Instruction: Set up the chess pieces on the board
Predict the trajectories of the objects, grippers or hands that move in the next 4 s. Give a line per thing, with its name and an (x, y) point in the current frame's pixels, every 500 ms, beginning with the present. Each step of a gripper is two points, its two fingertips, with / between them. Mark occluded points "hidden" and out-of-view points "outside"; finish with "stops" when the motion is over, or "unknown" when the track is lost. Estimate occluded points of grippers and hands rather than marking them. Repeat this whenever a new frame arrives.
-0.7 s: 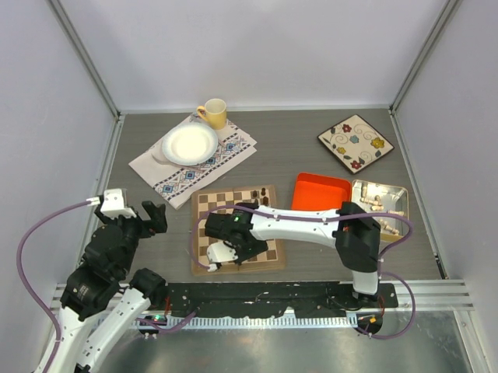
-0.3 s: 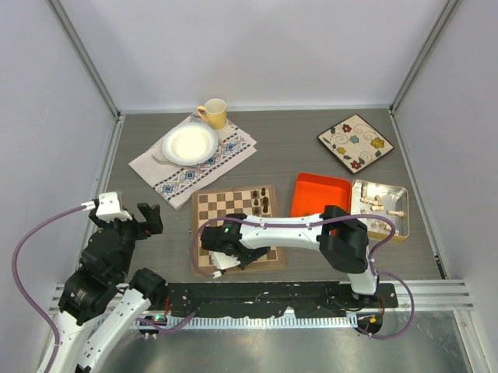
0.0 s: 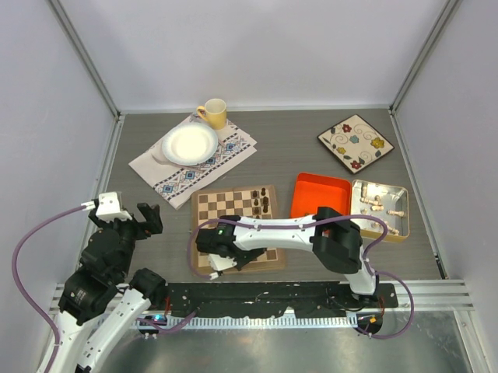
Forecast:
robot's left gripper: (127, 208)/(157, 204) (127, 208)/(157, 204) (127, 208)/(157, 204) (127, 208)/(157, 204) (127, 208)/(157, 204) (127, 208)/(157, 204) (127, 208)/(157, 204) (131, 201)/(162, 198) (168, 189)/(196, 190)
robot's right gripper: (265, 246)/(264, 244) (268, 245)/(267, 243) (269, 245)/(268, 243) (269, 245)/(267, 243) (267, 246)/(265, 243) (264, 247)/(262, 243) (252, 248)/(250, 243) (256, 206)/(256, 200) (308, 150)/(332, 140)

